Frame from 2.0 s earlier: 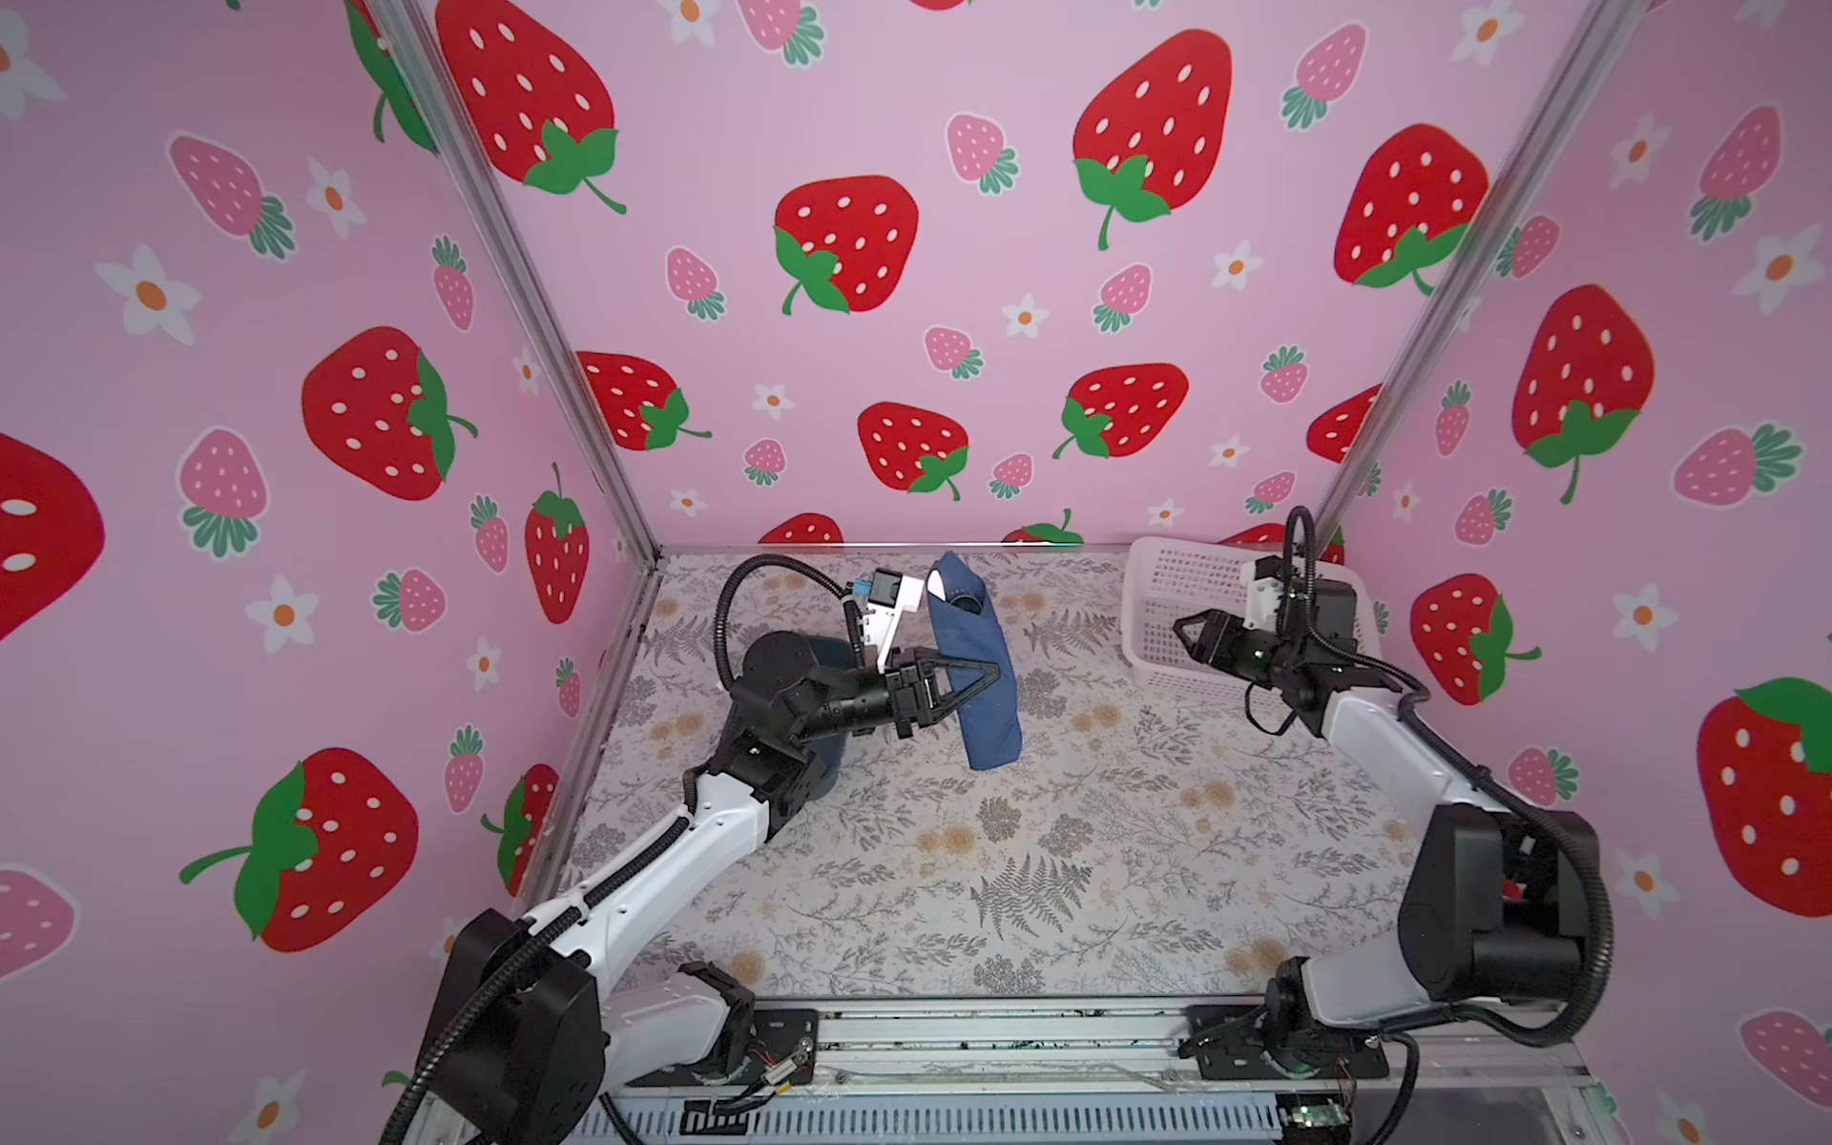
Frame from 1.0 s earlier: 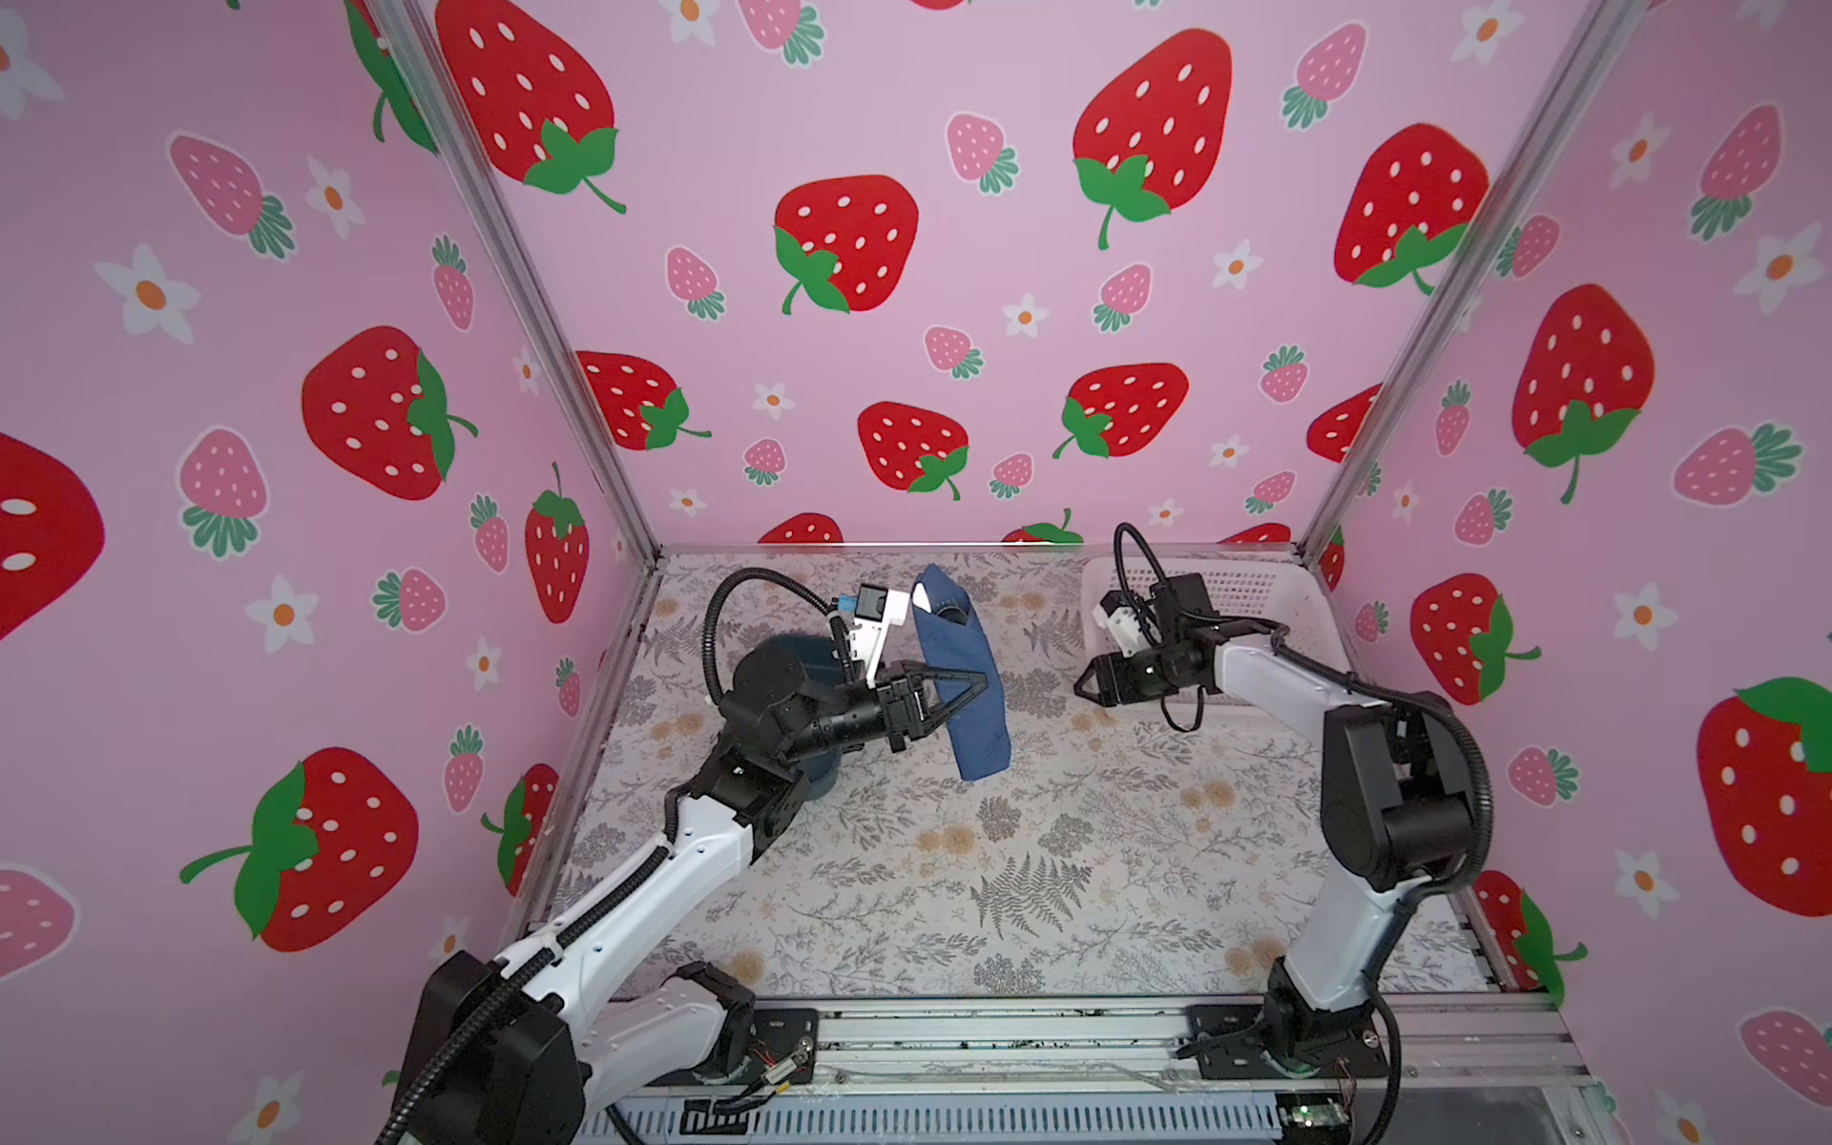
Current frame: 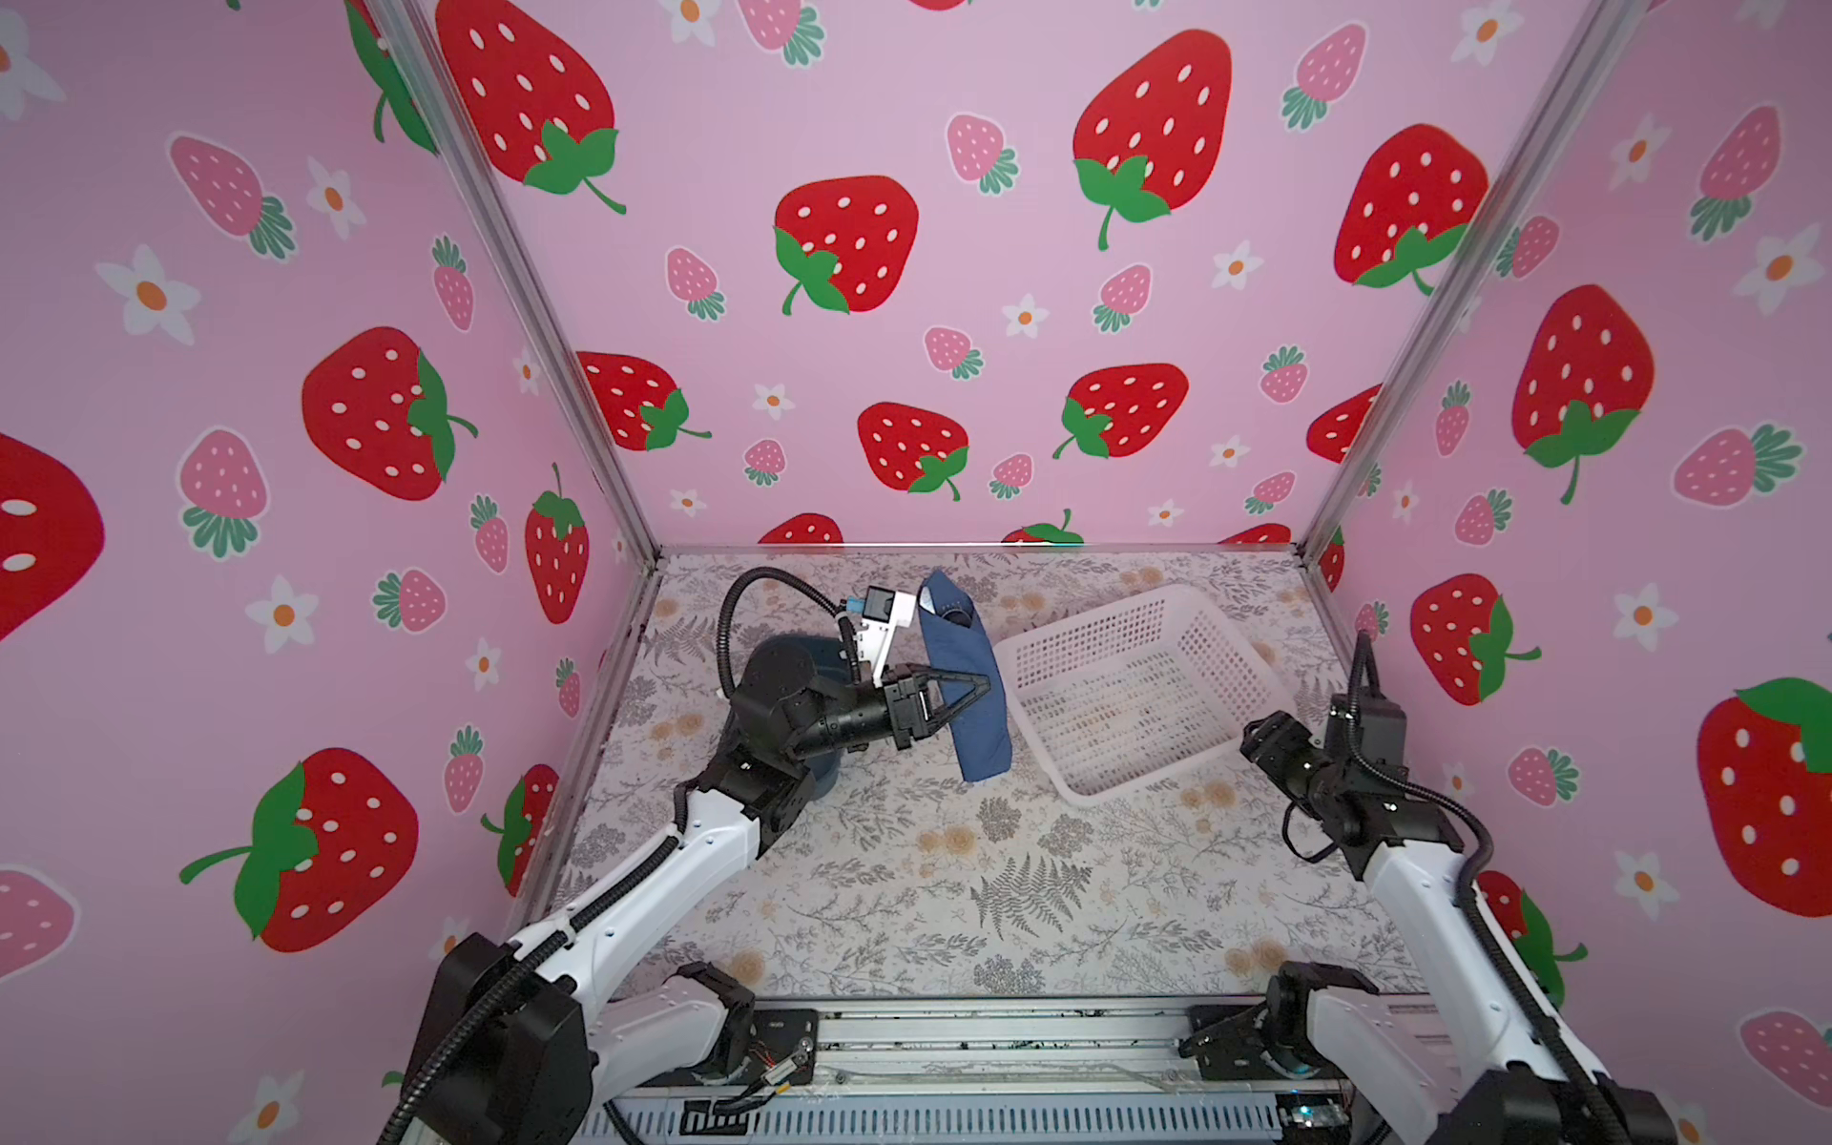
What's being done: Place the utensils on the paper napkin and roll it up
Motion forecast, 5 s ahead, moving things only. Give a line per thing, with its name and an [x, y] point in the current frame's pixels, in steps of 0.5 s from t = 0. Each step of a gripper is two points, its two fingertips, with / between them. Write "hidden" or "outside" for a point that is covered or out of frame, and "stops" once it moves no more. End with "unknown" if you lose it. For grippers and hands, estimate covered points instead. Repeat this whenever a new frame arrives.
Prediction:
blue napkin roll with utensils: [967, 676] [970, 678] [983, 688] [1024, 710] [1039, 744] [1040, 756] stops
white plastic basket: [1139, 693] [1117, 698] [1019, 728] [1005, 733] stops
robot's left gripper: [985, 681]/[986, 681] [986, 682]/[987, 683] [998, 693]/[999, 693] [1038, 708]/[1040, 708] [1053, 747]/[1055, 747] [1053, 760]/[1055, 759] [1059, 765]/[1061, 764] [1062, 771]/[1064, 770] [1058, 773]/[1069, 768] [1046, 769]/[1069, 761] [1031, 764]/[1071, 754]
robot's right gripper: [1247, 726]/[1281, 762] [1191, 726]/[1205, 740] [1091, 699]/[1107, 701] [1096, 709]/[1126, 710] [1125, 716]/[1158, 722] stops

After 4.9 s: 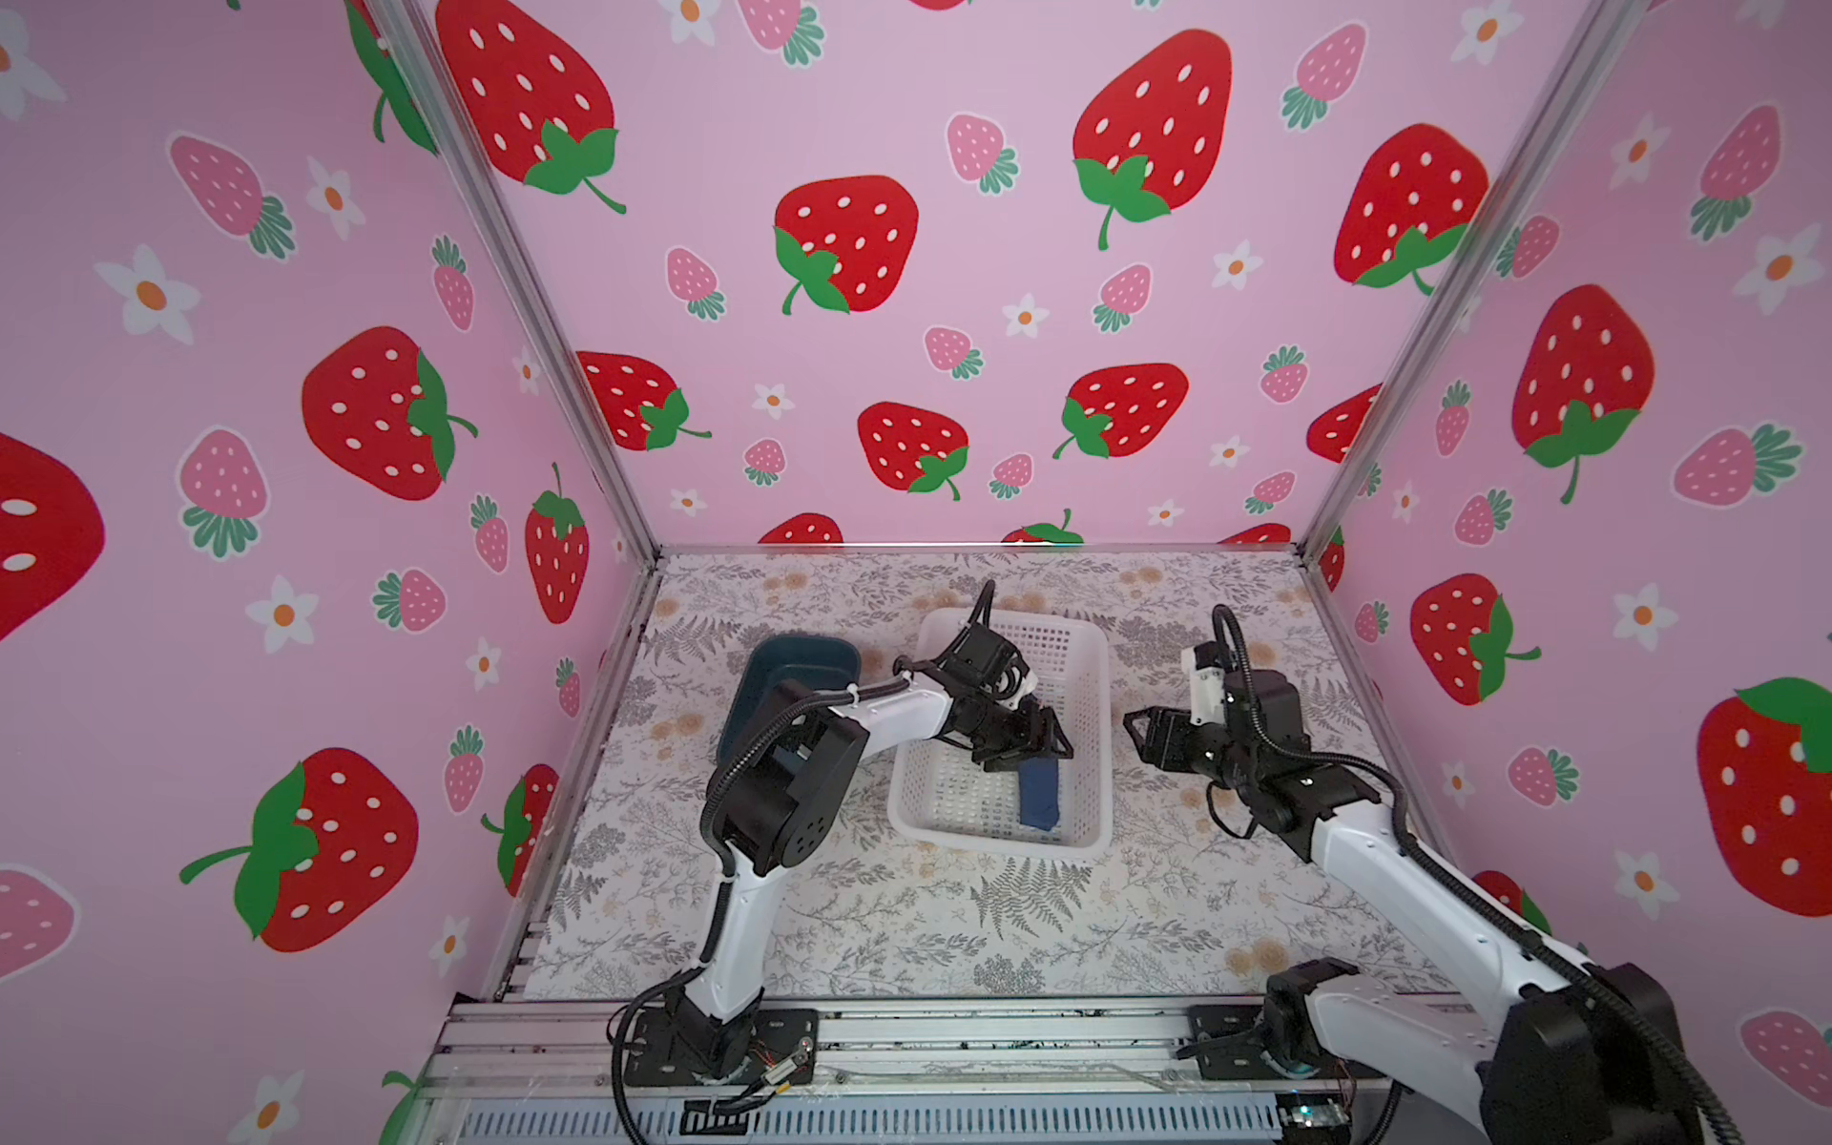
robot's left gripper: [1035, 764]/[1071, 755] [1010, 760]/[1056, 752] [1016, 768]/[1037, 765] [1030, 770]/[1048, 767] [1011, 761]/[1047, 757] [878, 711]/[946, 711] [669, 708]/[749, 685] [675, 739]/[746, 718] [709, 728]/[774, 714] stops
robot's right gripper: [1126, 718]/[1160, 725] [1126, 718]/[1160, 725] [1126, 718]/[1160, 725] [1125, 720]/[1159, 726] [1151, 710]/[1194, 719] [1217, 713]/[1275, 725] [1204, 701]/[1262, 702] [1215, 691]/[1286, 701] stops

